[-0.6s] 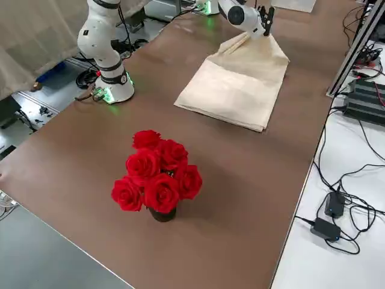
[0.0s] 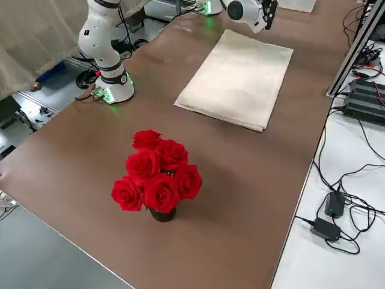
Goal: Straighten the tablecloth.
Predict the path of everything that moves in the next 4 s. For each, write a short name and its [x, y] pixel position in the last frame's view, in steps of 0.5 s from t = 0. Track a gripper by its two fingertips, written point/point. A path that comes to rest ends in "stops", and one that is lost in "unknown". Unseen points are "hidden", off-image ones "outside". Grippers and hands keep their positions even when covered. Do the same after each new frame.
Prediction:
robot's right gripper: [266, 23]/[271, 3] [267, 29]/[272, 10] [264, 34]/[266, 14] [250, 49]/[248, 30] [227, 61]/[228, 42] [217, 49]/[223, 33] [199, 29]/[213, 17] stops

